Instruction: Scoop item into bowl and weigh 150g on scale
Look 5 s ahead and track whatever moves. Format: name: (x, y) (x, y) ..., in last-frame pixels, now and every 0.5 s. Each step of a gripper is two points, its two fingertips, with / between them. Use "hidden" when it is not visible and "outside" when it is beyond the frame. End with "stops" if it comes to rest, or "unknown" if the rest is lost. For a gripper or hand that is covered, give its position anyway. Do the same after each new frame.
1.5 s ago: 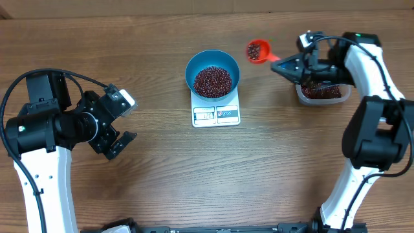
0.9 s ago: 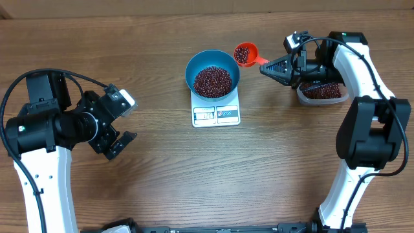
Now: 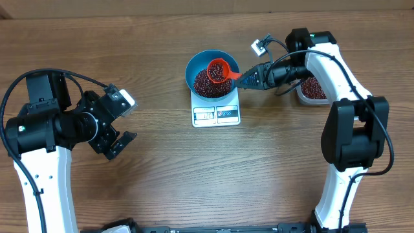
red measuring scoop with blue handle tip: (229, 74) (231, 69) (233, 65) (235, 60) (229, 67) (252, 65) (311, 71) (330, 82) (321, 87) (310, 86) (301, 81)
robot's right gripper: (237, 86)/(237, 86) (234, 74)/(234, 74) (247, 60)/(247, 60) (245, 71)/(245, 71) (239, 77)/(239, 77) (262, 83)/(262, 83) (331, 79)/(331, 79) (332, 96)/(332, 96) (316, 104)/(316, 104) (323, 100)/(323, 100) (334, 99)/(334, 99)

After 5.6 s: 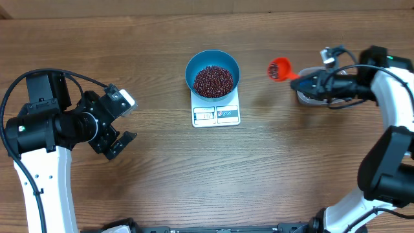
red measuring scoop with blue handle tip: (290, 74) (239, 72) (233, 68) (232, 65) (231, 62) (232, 61) (230, 65) stops
robot's right gripper: (288, 87)/(288, 87) (243, 84)/(243, 84) (237, 80)/(237, 80) (237, 78)/(237, 78) (236, 74)/(236, 74) (236, 72)/(236, 72) (235, 76)/(235, 76) stops

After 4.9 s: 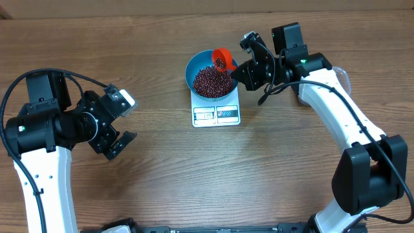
red measuring scoop with blue handle tip: (231, 65) (232, 67) (230, 69) (264, 67) (320, 73) (339, 75) (337, 68) (334, 62) (318, 87) (302, 111) (291, 128)
robot's right gripper: (235, 77)/(235, 77) (236, 79)/(236, 79) (234, 80)/(234, 80) (259, 75)/(259, 75) (333, 87)/(333, 87) (342, 90)/(342, 90) (341, 89)/(341, 89) (334, 83)/(334, 83) (327, 116)/(327, 116) (293, 131)/(293, 131) (284, 144)/(284, 144)

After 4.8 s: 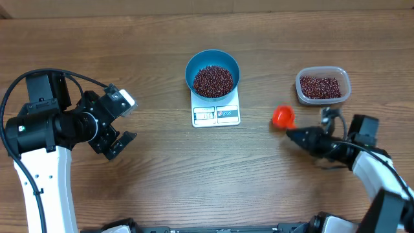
robot's right gripper: (287, 137)/(287, 137) (281, 145)/(285, 148) (281, 135)/(295, 147) (316, 132)/(340, 152) (303, 108)/(322, 118) (307, 110)/(330, 121) (308, 130)/(335, 140) (302, 160)/(336, 159) (302, 157)/(337, 154) (298, 146)/(330, 141) (297, 140)/(328, 134)

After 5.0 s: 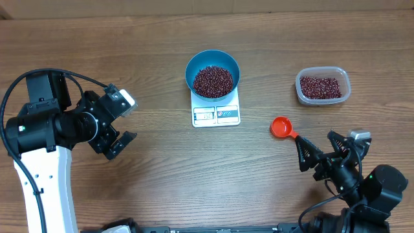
robot's right gripper: (297, 140)/(328, 134) (300, 139)/(331, 135) (299, 134)/(333, 126) (297, 134)/(331, 126) (296, 133)/(329, 128) (299, 132)/(332, 129) (299, 132)/(333, 129) (301, 132)/(335, 129) stops

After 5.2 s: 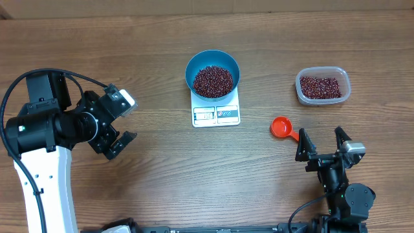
robot's left gripper: (111, 108)/(134, 136) (114, 74)/(138, 106) (82, 10)/(122, 42) (73, 21)/(121, 52) (52, 66)/(122, 97) (42, 150)/(131, 170) (45, 225)/(142, 232) (46, 205)/(140, 218) (73, 162)/(144, 185) (88, 160)/(149, 184) (105, 165)/(157, 193)

